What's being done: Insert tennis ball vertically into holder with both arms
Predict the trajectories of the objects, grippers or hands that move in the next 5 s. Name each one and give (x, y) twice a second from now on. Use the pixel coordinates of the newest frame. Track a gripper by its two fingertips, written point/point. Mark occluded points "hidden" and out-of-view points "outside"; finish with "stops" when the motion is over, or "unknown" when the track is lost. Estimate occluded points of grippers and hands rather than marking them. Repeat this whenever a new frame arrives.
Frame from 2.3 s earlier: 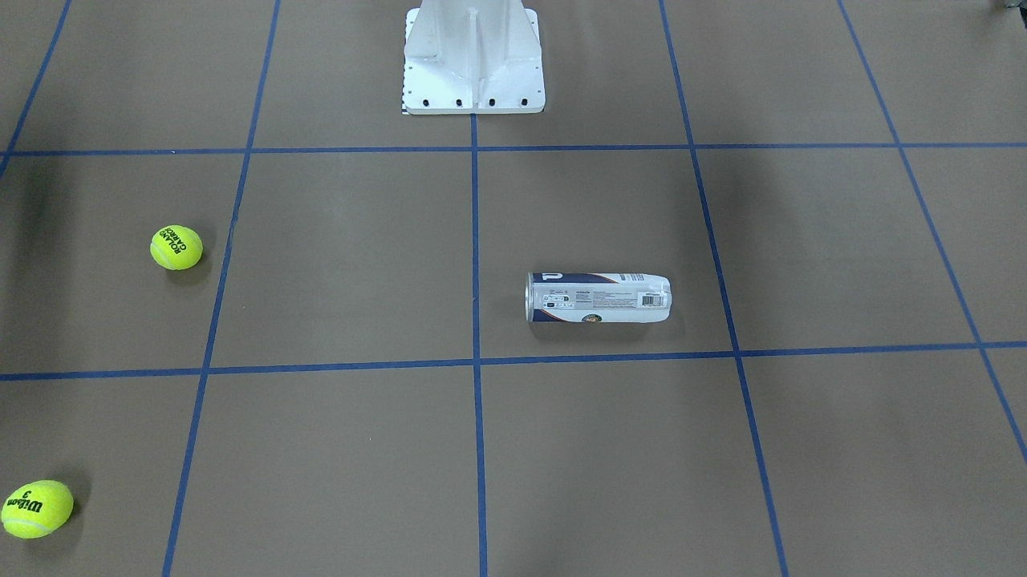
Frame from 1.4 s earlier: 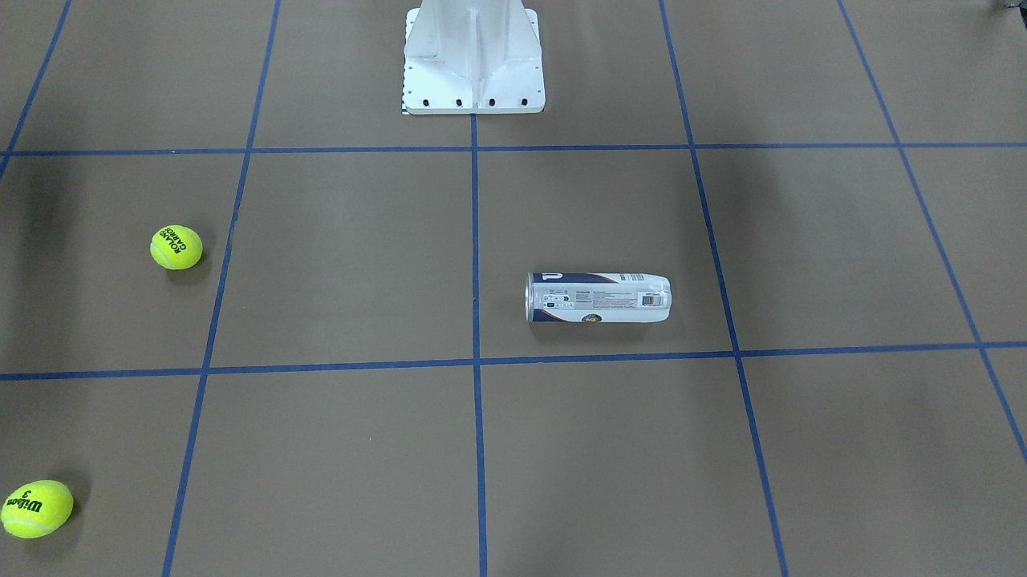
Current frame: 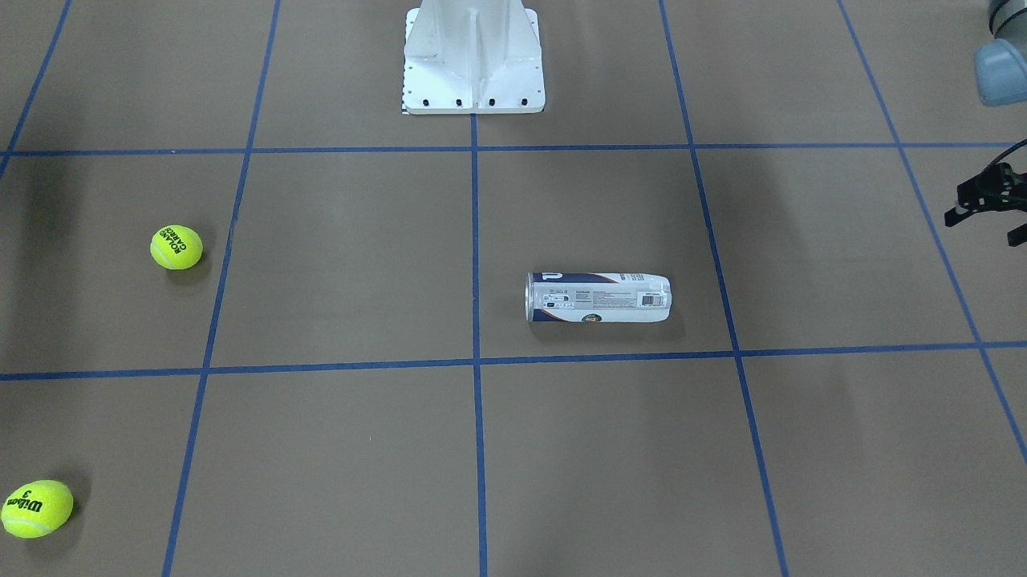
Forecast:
robot's left gripper: (1017, 239)/(960, 223) (910, 285)/(852, 248) (740, 301)/(687, 255) (621, 284)/(584, 232) (587, 292)/(570, 240) (549, 304)/(546, 254) (539, 312)/(538, 263) (531, 314)/(531, 266) (527, 325)/(527, 278) stops

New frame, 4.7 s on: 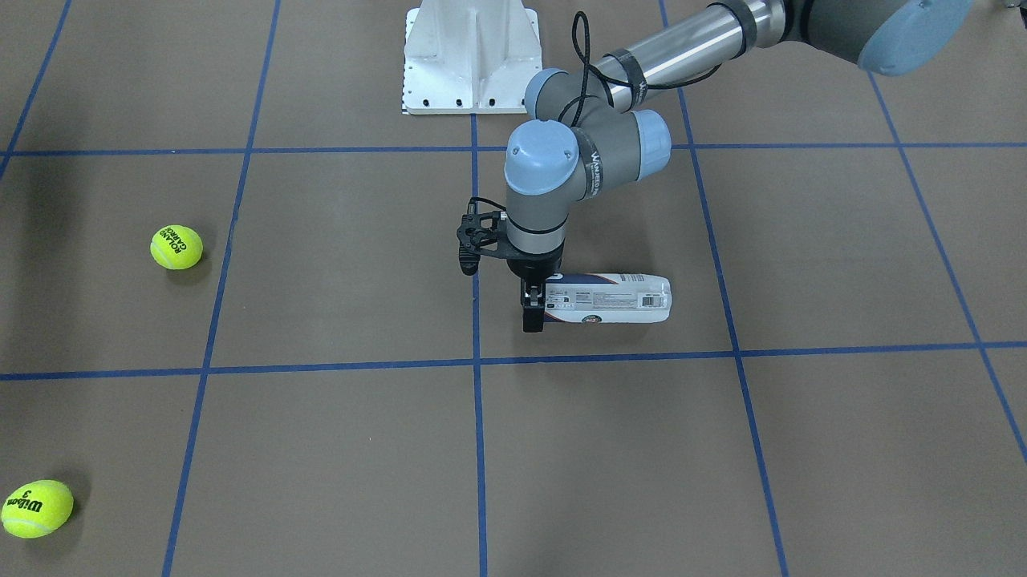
white and navy tennis ball can: (599, 298) (599, 300) (600, 302) (584, 299) (562, 295) (521, 285) (455, 270) (438, 261) (440, 253) (448, 255) (456, 257)
robot's left gripper: (530, 330)/(530, 283) (527, 335)/(526, 288) (528, 337)/(527, 291) (527, 339)/(526, 297) (511, 330)/(510, 291) (461, 319)/(446, 279) (421, 299)/(384, 255) (421, 267)/(378, 223) (446, 260)/(402, 217) (448, 260)/(405, 217) (459, 265)/(416, 223)
robot's right gripper: outside outside outside outside outside outside outside (97, 239)/(35, 244) (173, 237)/(111, 239) (197, 234)/(136, 236) (205, 236)/(145, 239)

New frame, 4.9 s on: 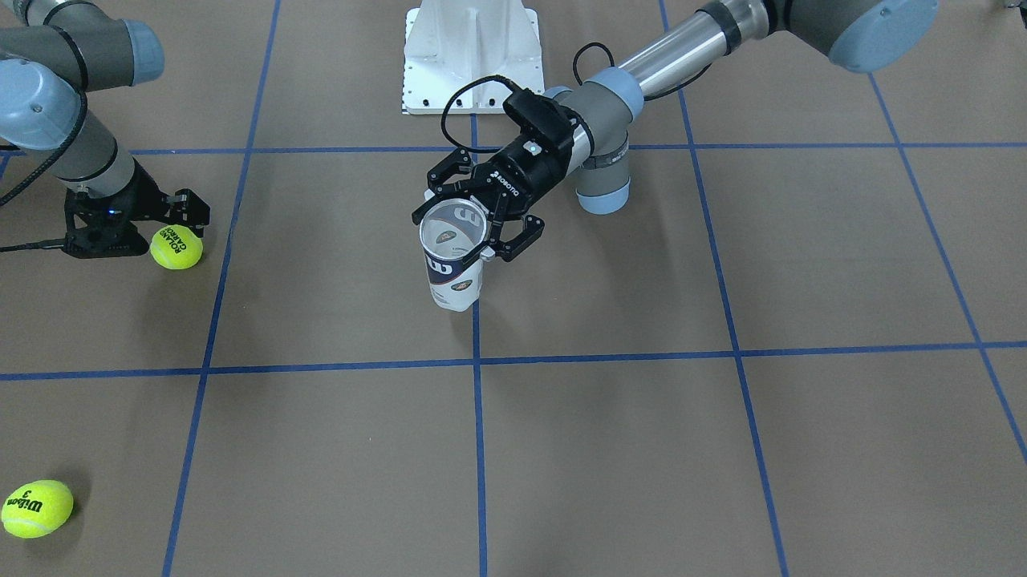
yellow Roland Garros tennis ball: (177, 247) (178, 247) (179, 247) (187, 245) (239, 235) (291, 224) (352, 210) (409, 197) (434, 198) (459, 199) (467, 204)
robot's left gripper: (457, 264)/(414, 222) (460, 265)/(417, 223) (468, 268)/(425, 227) (474, 269)/(432, 230) (470, 264)/(429, 224) (472, 262)/(432, 223) stops
robot's right gripper: (203, 234)/(142, 237) (209, 245)/(151, 251) (209, 248)/(156, 254) (210, 246)/(169, 251) (253, 235)/(212, 238) (339, 223)/(296, 223) (394, 206)/(348, 204) (436, 207)/(389, 204) (452, 209)/(405, 205) (485, 208)/(438, 204) (496, 213)/(445, 208)

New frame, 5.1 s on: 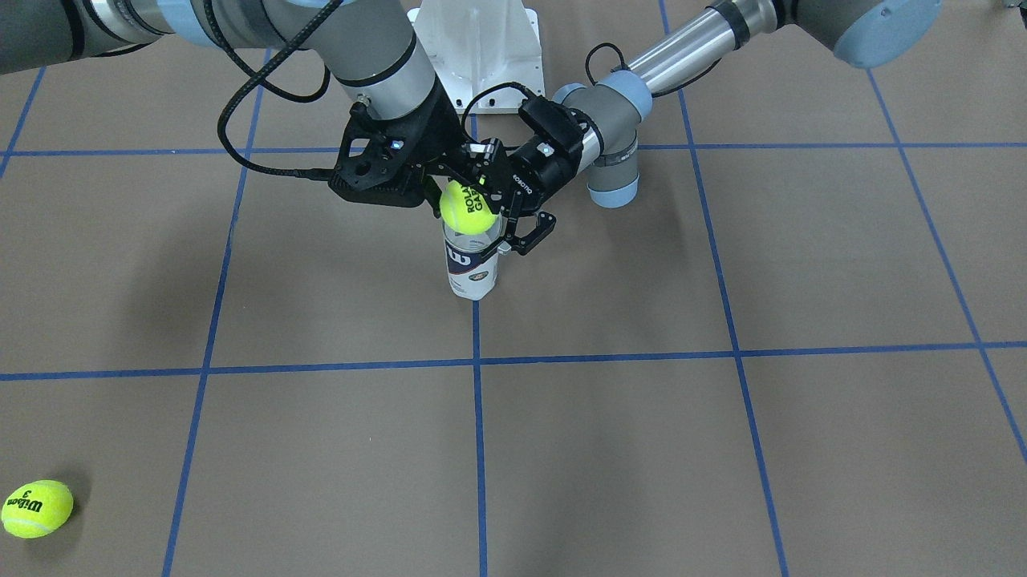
yellow Roland Garros tennis ball: (469, 205) (473, 228) (478, 250) (479, 252) (480, 254) (481, 256) (481, 256) (481, 256) (483, 259) stops
yellow Wilson tennis ball: (37, 508) (37, 508) (37, 508) (37, 508) (37, 508) (37, 508) (34, 510) (32, 511) (145, 416) (277, 304) (364, 241)
robot's left gripper: (477, 258)/(435, 216) (477, 258)/(435, 216) (480, 259)/(438, 217) (479, 258)/(437, 216) (480, 258)/(437, 216) (486, 257)/(444, 214) (487, 256)/(444, 213) (486, 256)/(444, 213) (488, 257)/(446, 214) (497, 255)/(455, 212) (499, 252)/(457, 209)
robot's right gripper: (499, 212)/(441, 206) (488, 220)/(422, 212) (302, 339)/(236, 321) (131, 454)/(62, 432) (65, 497)/outside (64, 508)/outside (72, 514)/(10, 493) (65, 516)/(20, 500) (140, 454)/(96, 434) (314, 296)/(275, 275) (400, 245)/(361, 226)

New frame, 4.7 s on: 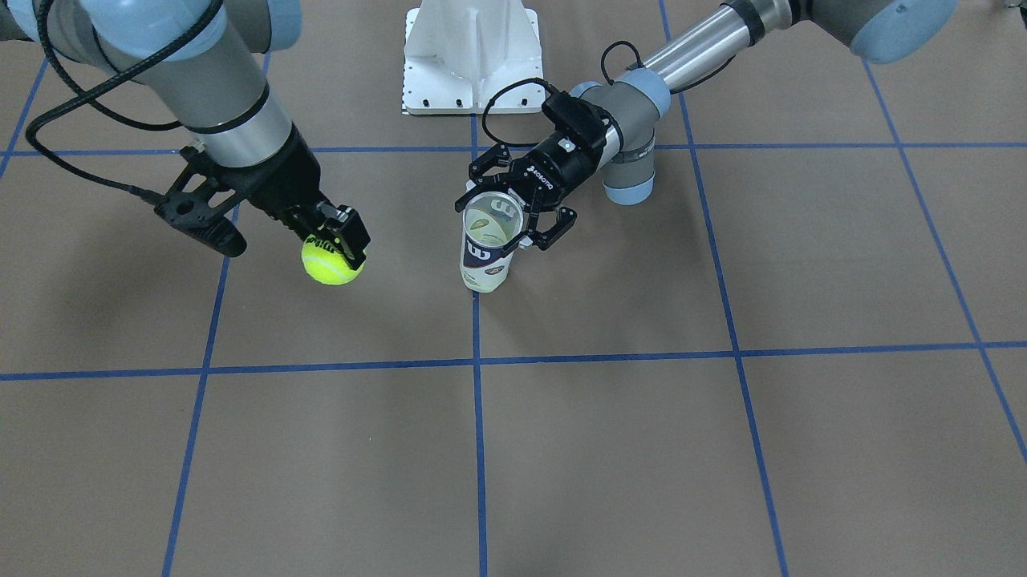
yellow Wilson tennis ball: (334, 256) (386, 229) (431, 207) (457, 198) (464, 193) (471, 194) (477, 204) (479, 215) (482, 227) stops
robot's left gripper: (499, 253)/(457, 210) (498, 251)/(456, 208) (495, 249)/(453, 206) (491, 244)/(450, 201) (488, 240)/(447, 197) (487, 239)/(446, 196) (488, 239)/(447, 196) (488, 235)/(446, 190) (506, 204)/(461, 154) (621, 218)/(567, 174) (743, 270)/(689, 237)
robot's right gripper: (360, 266)/(322, 247) (425, 232)/(385, 214) (471, 211)/(431, 194) (487, 206)/(446, 190) (491, 203)/(450, 187) (497, 199)/(456, 183) (508, 198)/(451, 176) (507, 196)/(450, 175) (491, 205)/(435, 182) (377, 250)/(321, 225) (189, 319)/(133, 289)

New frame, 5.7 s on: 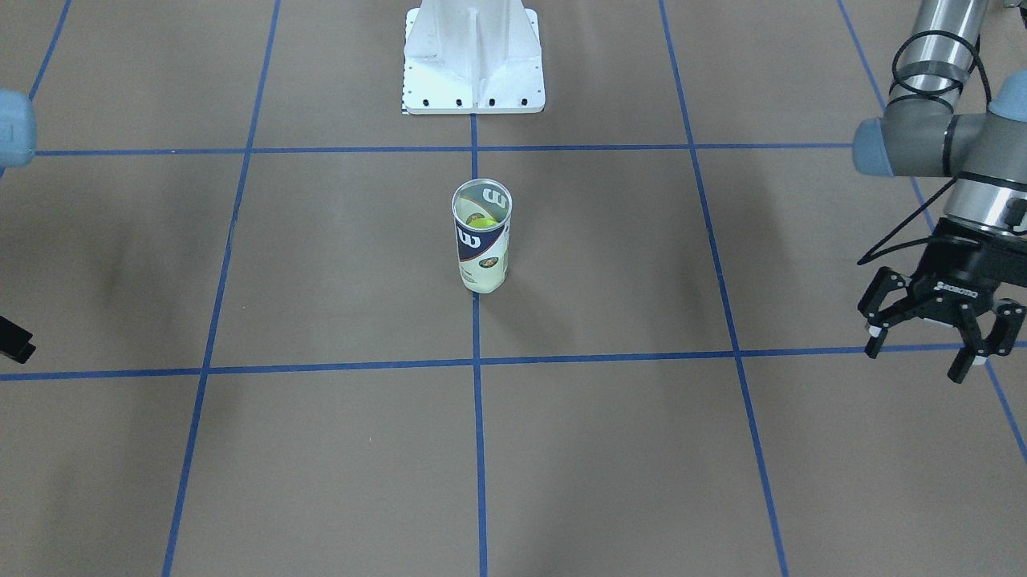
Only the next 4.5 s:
robot's left gripper: (942, 381)/(864, 357) outside/(974, 340) outside outside outside outside outside outside outside outside
robot's right gripper: (30, 356)/outside outside outside outside outside outside outside outside stops

